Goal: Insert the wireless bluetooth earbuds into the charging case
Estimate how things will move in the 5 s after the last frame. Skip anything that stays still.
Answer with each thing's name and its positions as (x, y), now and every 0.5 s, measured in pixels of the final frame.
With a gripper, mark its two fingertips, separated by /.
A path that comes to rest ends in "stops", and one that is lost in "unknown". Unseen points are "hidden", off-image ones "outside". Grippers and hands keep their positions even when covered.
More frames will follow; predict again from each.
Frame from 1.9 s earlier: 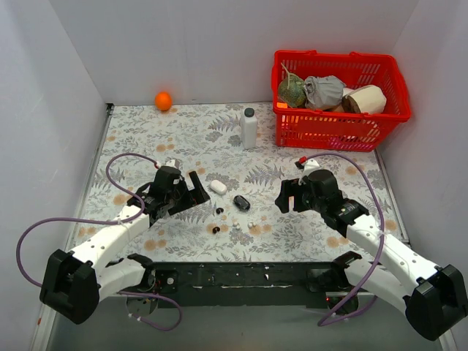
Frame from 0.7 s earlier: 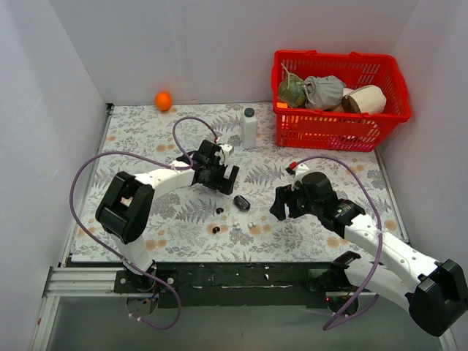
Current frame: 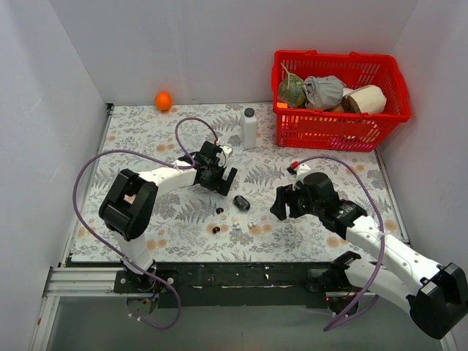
white charging case: hidden hidden hidden hidden (222, 180) (227, 189) (228, 192) stops
robot's left gripper: (206, 184)/(228, 193) (209, 185)/(230, 196) (209, 185)/(227, 194) (210, 185)/(226, 192) (213, 176)/(229, 185) (223, 184)/(236, 197) (224, 186)/(236, 202) stops
robot's right gripper: (271, 209)/(287, 203) (271, 209)/(287, 203) (272, 211)/(287, 205) (272, 211)/(287, 205) (263, 195)/(279, 190) (242, 185)/(259, 174) (234, 190)/(250, 180) (226, 194)/(241, 183) (226, 194)/(240, 185) (227, 191)/(242, 182) (229, 186)/(244, 177)

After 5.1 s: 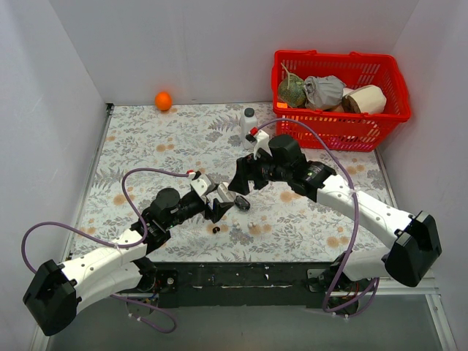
white charging case: (225, 193) (225, 194) (226, 194) (227, 192) (229, 191) (233, 185) (241, 180) (245, 182) (241, 188) (238, 192) (234, 195)
robot's left gripper: (221, 187)/(234, 203) (221, 188)/(234, 204) (221, 187)/(234, 204) (221, 187)/(234, 203) (221, 185)/(234, 201) (218, 185)/(237, 204) (227, 183)/(244, 200) (232, 184)/(243, 198) (232, 184)/(239, 201) (236, 189)/(240, 204) (237, 195)/(239, 202)
robot's right gripper: (229, 187)/(243, 177) (228, 189)/(243, 180) (229, 186)/(242, 178) (229, 187)/(235, 183) (233, 186)/(233, 186) (237, 177)/(237, 177) (255, 169)/(255, 169) (252, 172)/(252, 172) (243, 182)/(243, 182) (239, 184)/(239, 184) (238, 186)/(238, 186)

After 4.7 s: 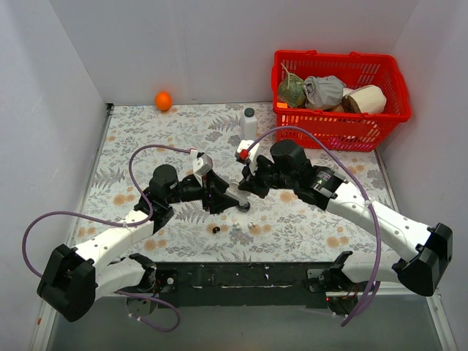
white charging case: (237, 193) (232, 197) (227, 201) (215, 199) (210, 199) (210, 201) stops
robot's left gripper: (236, 191)/(239, 203) (237, 197)/(238, 203) (230, 204)/(232, 211) (211, 197)/(214, 204) (208, 201)/(212, 207) (210, 203)/(213, 209) stops
robot's right gripper: (239, 185)/(239, 185) (238, 187)/(238, 187) (232, 195)/(239, 180) (247, 200)/(257, 189) (251, 217)/(255, 214) (254, 222)/(260, 219) (255, 223)/(262, 220) (260, 219)/(260, 219) (256, 222)/(256, 222) (252, 230)/(252, 230) (254, 225)/(257, 223)

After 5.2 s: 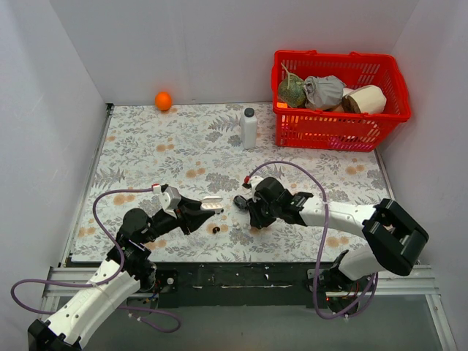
white charging case: (212, 204) (212, 204) (212, 204) (212, 204) (212, 204) (212, 204) (212, 204) (212, 204) (212, 204) (214, 203) (231, 211)
white earbud: (249, 227) (249, 227) hidden hidden hidden (249, 228) (249, 230) hidden hidden hidden (249, 194)
robot's left gripper: (211, 205)/(215, 211) (211, 205)/(215, 211) (211, 204)/(215, 210) (211, 204)/(215, 210) (211, 204)/(215, 210) (211, 204)/(215, 210) (212, 205)/(215, 211) (211, 205)/(215, 211) (211, 205)/(215, 211) (213, 204)/(216, 210) (230, 211)/(230, 219)
robot's right gripper: (251, 223)/(255, 220) (249, 224)/(255, 219) (247, 225)/(253, 221) (244, 228)/(250, 223) (246, 225)/(253, 220) (251, 226)/(258, 221) (251, 227)/(258, 223) (247, 227)/(252, 223) (246, 225)/(246, 225) (250, 205)/(250, 205) (251, 191)/(251, 191)

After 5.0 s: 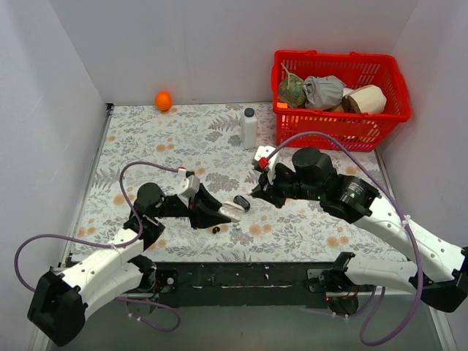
white charging case: (232, 211) (235, 210) (237, 208) (235, 208) (235, 208) (235, 207) (233, 206) (219, 208) (213, 209) stops
white earbud: (249, 194) (251, 210) (247, 216) (242, 213) (240, 211) (239, 211) (238, 211) (225, 211) (219, 212) stops
robot's left gripper: (231, 212)/(231, 219) (234, 213)/(233, 220) (236, 210)/(235, 217) (236, 209)/(235, 217) (236, 209)/(235, 216) (236, 208)/(235, 215) (233, 207)/(233, 214) (216, 207)/(218, 215) (212, 210)/(214, 218) stops
robot's right gripper: (252, 192)/(252, 192) (254, 210)/(254, 210) (249, 216)/(249, 216) (243, 212)/(243, 212) (242, 210)/(242, 210) (241, 212)/(242, 208) (252, 203)/(255, 195) (256, 224)/(258, 222) (246, 227)/(251, 223) (238, 222)/(238, 222) (233, 229)/(233, 229)

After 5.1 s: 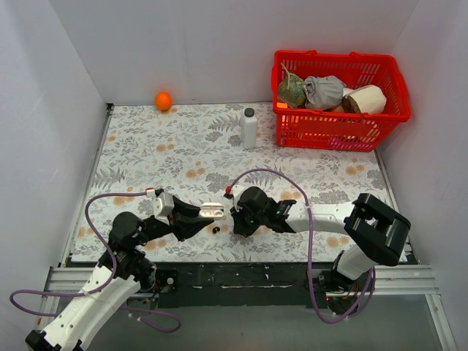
robot's right gripper: (234, 231)/(234, 231) (240, 224)/(240, 224) (247, 222)/(249, 220) (243, 220)/(243, 220) (243, 225)/(243, 225) (242, 223)/(242, 223) (240, 218)/(241, 217) (241, 212)/(243, 210) (235, 225)/(239, 221) (232, 224)/(236, 220) (232, 222)/(236, 218)

